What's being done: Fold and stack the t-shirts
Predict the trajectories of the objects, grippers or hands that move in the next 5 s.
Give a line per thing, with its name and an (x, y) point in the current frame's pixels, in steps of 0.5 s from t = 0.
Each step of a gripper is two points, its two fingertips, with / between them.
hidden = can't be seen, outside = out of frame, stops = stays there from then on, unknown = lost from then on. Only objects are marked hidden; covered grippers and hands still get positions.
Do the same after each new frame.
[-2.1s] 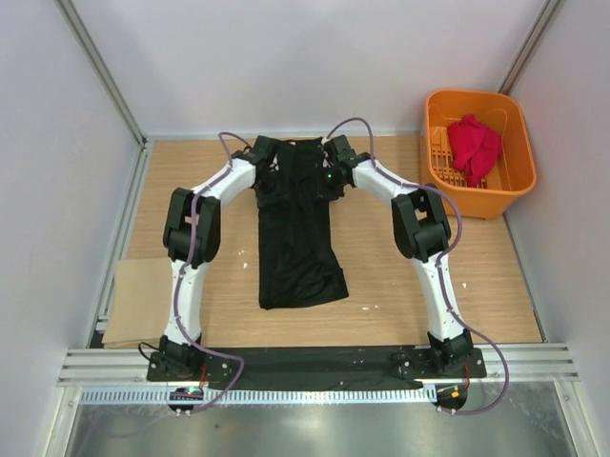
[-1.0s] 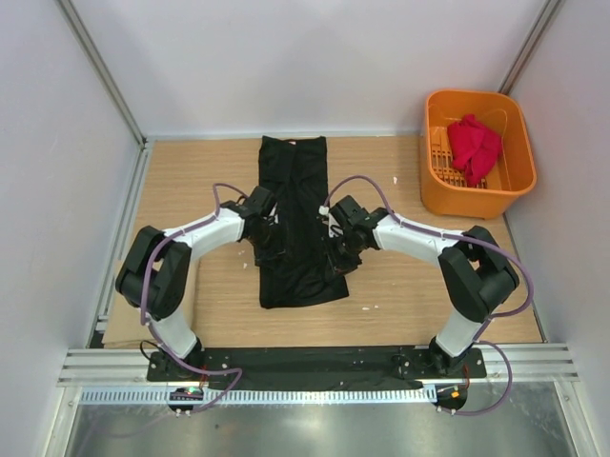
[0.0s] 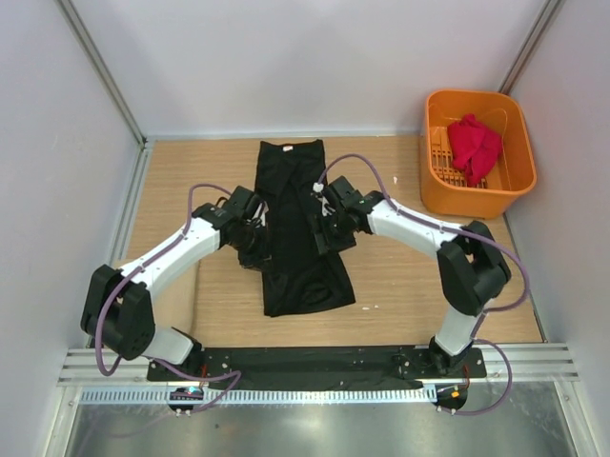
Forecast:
black t-shirt: (299, 232) (300, 238) (316, 290) (316, 290) (317, 290) (321, 286) (326, 281) (326, 281) (332, 264) (347, 224) (361, 183)
robot's left gripper: (273, 271)/(273, 271) (268, 278)/(268, 278) (265, 288)/(272, 286) (265, 291)/(271, 289) (262, 300)/(270, 295) (272, 286)/(287, 281) (279, 281)/(297, 281) (288, 281)/(301, 283) (288, 282)/(288, 282) (240, 231)/(240, 231) (171, 173)/(171, 173)
robot's right gripper: (315, 256)/(332, 252) (333, 258)/(335, 257) (323, 243)/(346, 243) (305, 197)/(314, 195) (312, 203)/(316, 201) (348, 182)/(349, 182) (382, 182)/(383, 182) (379, 183)/(380, 183) (379, 183)/(381, 183) (390, 150)/(390, 150) (461, 72)/(462, 72)

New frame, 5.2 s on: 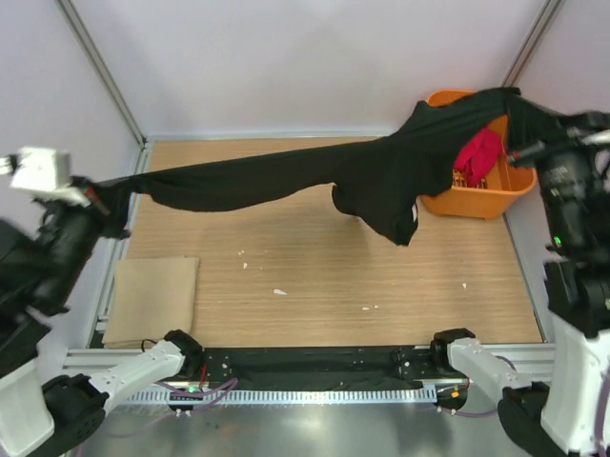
black t-shirt: (367, 167) (345, 197) (323, 227) (310, 245) (310, 243) (310, 243) (310, 243) (311, 243) (315, 245) (320, 247) (320, 247)
robot's left gripper: (133, 175)/(133, 175) (126, 180)/(126, 180) (214, 169)/(214, 169) (220, 170)/(223, 172) (188, 172)/(212, 170) (198, 277)/(217, 269) (200, 288)/(214, 275) (198, 291)/(213, 276) (202, 293)/(216, 279) (210, 322)/(218, 312) (209, 316)/(217, 304)
robot's right gripper: (513, 92)/(513, 92) (529, 122)/(529, 122) (381, 139)/(381, 139) (358, 136)/(364, 136) (380, 142)/(404, 147) (385, 277)/(398, 281) (391, 301)/(401, 306) (390, 299)/(399, 304) (415, 294)/(420, 298) (410, 284)/(425, 295) (407, 287)/(422, 297)

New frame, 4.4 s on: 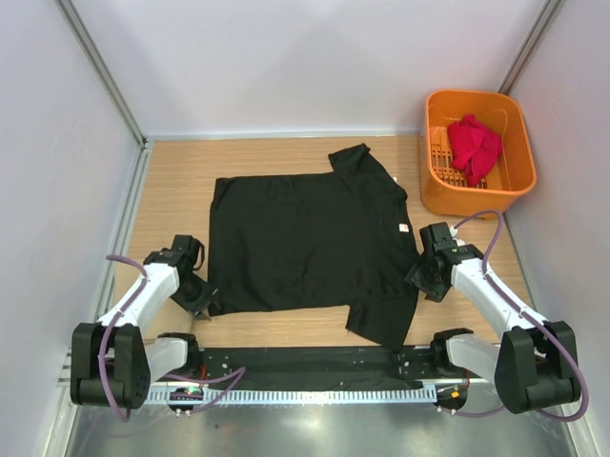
black t-shirt: (320, 247) (320, 247) (320, 247) (320, 247) (320, 247) (319, 247) (318, 248) (318, 248) (318, 243) (316, 232) (315, 224)
robot's left gripper: (209, 318)/(217, 308) (209, 322)/(218, 310) (208, 316)/(217, 304) (208, 318)/(214, 309) (203, 320)/(215, 304) (209, 317)/(213, 312) (210, 316)/(213, 313) (212, 314)/(212, 313) (210, 312)/(210, 312) (207, 287)/(207, 286) (209, 272)/(209, 272)
robot's right gripper: (411, 286)/(426, 297) (408, 286)/(423, 297) (406, 287)/(422, 298) (405, 289)/(420, 299) (404, 290)/(420, 300) (403, 296)/(419, 306) (400, 311)/(414, 319) (405, 317)/(405, 317) (409, 311)/(409, 311) (404, 255)/(404, 255) (399, 233)/(399, 233)

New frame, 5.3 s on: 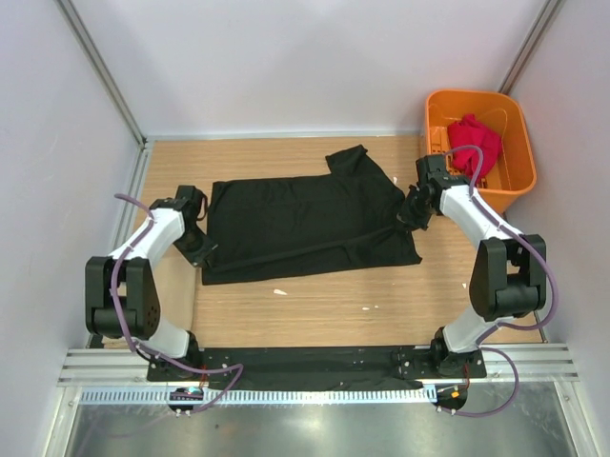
robot's left gripper: (208, 267)/(209, 267) (209, 261)/(210, 260) (210, 260)/(211, 259) (202, 263)/(214, 254) (215, 254)/(221, 249) (230, 262)/(234, 259) (223, 244)/(229, 242) (209, 235)/(219, 229) (216, 274)/(224, 270) (204, 212)/(219, 203) (207, 212)/(221, 206)
robot's right gripper: (398, 228)/(398, 228) (399, 226)/(399, 226) (404, 232)/(404, 232) (400, 223)/(413, 229) (412, 250)/(413, 251) (405, 250)/(406, 251) (407, 256)/(408, 256) (403, 252)/(408, 253) (402, 252)/(408, 254) (389, 175)/(406, 177) (375, 182)/(388, 181)

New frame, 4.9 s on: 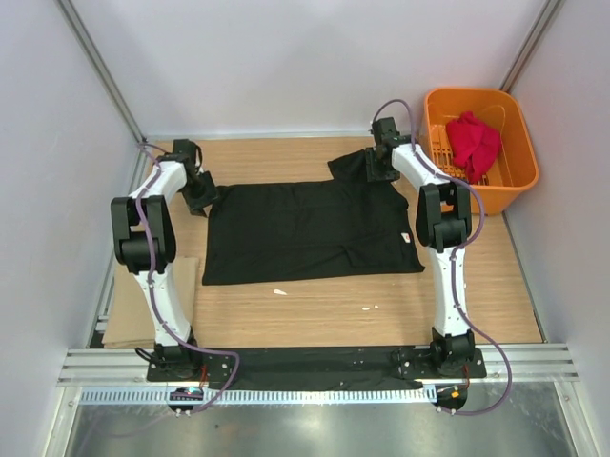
black t-shirt: (315, 228) (315, 228) (315, 228) (315, 228) (315, 228) (315, 227) (314, 225) (313, 229) (312, 237) (312, 241) (313, 242)
robot's left gripper: (208, 215)/(221, 209) (205, 204)/(217, 198) (213, 191)/(221, 187) (215, 189)/(226, 183) (218, 188)/(224, 185) (222, 185)/(222, 185) (219, 183)/(219, 183) (213, 180)/(213, 180) (208, 208)/(208, 208) (208, 228)/(208, 228) (209, 235)/(210, 234)
robot's right gripper: (373, 182)/(387, 181) (384, 182)/(398, 181) (379, 181)/(391, 181) (379, 181)/(391, 181) (377, 181)/(389, 181) (378, 178)/(380, 178) (381, 177)/(381, 177) (384, 171)/(385, 171) (392, 198)/(392, 198) (395, 221)/(395, 221) (395, 220)/(396, 220)

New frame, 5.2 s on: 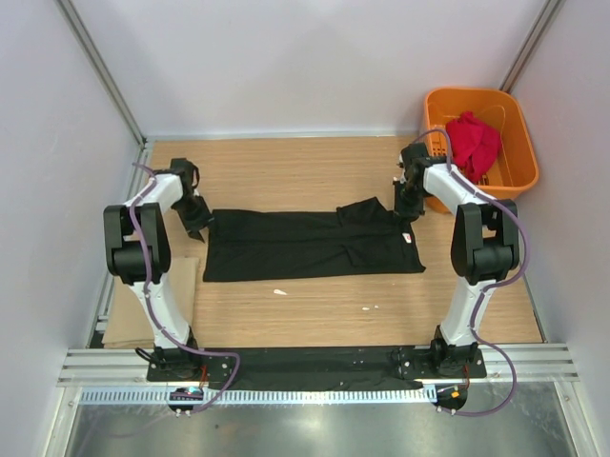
robot's left gripper: (205, 241)/(214, 236) (213, 221)/(220, 217) (225, 232)/(229, 230) (224, 234)/(228, 231) (222, 221)/(227, 218) (224, 228)/(229, 225) (225, 237)/(230, 234) (302, 225)/(309, 220) (323, 213)/(331, 206) (332, 215)/(339, 209) (337, 217)/(338, 216)
robot's right gripper: (396, 224)/(401, 225) (359, 211)/(371, 212) (329, 223)/(331, 223) (333, 228)/(335, 228) (339, 243)/(341, 244) (352, 223)/(360, 225) (371, 214)/(386, 221) (366, 200)/(386, 203) (357, 198)/(368, 198) (359, 200)/(367, 199) (362, 202)/(363, 202)

